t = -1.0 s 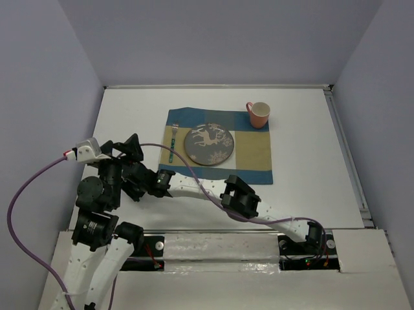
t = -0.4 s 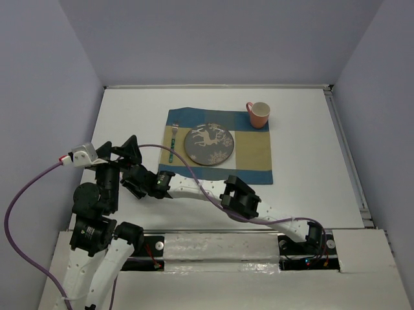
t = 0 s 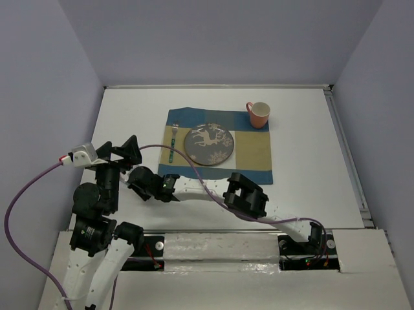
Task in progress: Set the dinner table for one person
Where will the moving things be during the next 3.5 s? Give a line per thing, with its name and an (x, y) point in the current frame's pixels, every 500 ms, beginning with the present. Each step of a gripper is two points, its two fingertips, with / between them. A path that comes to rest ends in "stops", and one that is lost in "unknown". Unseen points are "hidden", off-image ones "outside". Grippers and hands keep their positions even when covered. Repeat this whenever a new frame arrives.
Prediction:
spoon with green handle: hidden (155, 154) (234, 136) (242, 141) stops
robot's left gripper: (110, 140)/(134, 134) (109, 141)/(132, 135) (115, 142)/(138, 137) (118, 142)/(141, 138) (118, 141)/(141, 138) (118, 141)/(141, 138) (118, 141)/(141, 138) (125, 140)/(148, 139)
robot's right gripper: (140, 190)/(140, 190) (168, 169)/(168, 169) (236, 148)/(236, 148) (244, 151)/(244, 151) (244, 152)/(244, 152) (243, 153)/(246, 153) (236, 141)/(254, 143) (251, 138)/(271, 137)

